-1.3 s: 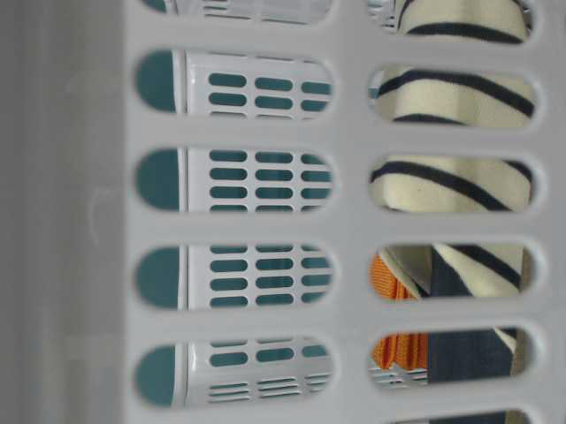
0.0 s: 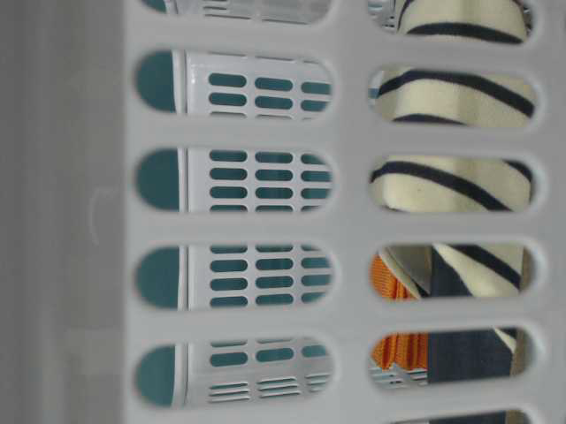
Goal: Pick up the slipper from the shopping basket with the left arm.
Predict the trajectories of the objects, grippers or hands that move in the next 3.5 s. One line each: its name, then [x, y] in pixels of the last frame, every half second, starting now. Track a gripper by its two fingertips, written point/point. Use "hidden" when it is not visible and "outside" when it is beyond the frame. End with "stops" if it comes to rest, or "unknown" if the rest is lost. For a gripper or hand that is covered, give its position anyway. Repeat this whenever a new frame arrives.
cream slipper with navy stripes: [462, 200] [462, 200] [463, 200] [462, 198] [419, 191] [249, 175] hidden hidden
black and white robot gripper: outside [199, 231]/[245, 249] [341, 196]/[349, 225] [461, 169]/[442, 200] [438, 170]/[429, 181] [245, 154]/[239, 168] outside outside

